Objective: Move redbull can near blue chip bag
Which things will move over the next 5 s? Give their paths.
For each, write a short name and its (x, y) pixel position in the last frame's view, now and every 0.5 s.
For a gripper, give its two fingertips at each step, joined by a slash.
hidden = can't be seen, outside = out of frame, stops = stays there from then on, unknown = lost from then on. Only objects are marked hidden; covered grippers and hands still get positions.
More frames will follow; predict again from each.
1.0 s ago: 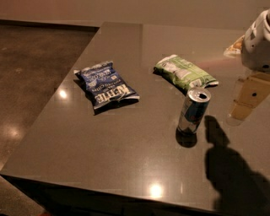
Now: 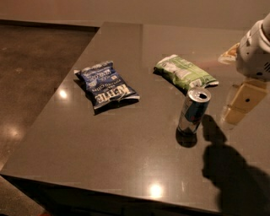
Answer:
blue and silver Red Bull can: (194, 111) (194, 111) (194, 111) (193, 111) (190, 111) (174, 100) (155, 94) (147, 94) (140, 94) (136, 91) (135, 90)
robot gripper: (226, 127)/(219, 59) (214, 132)/(209, 67) (202, 135)/(197, 73) (190, 129)/(187, 82) (182, 117)/(181, 92) (165, 103)/(164, 82) (146, 96)/(143, 76) (138, 97)/(136, 77) (131, 96)/(129, 77) (126, 94)/(125, 76) (125, 92)/(124, 74)

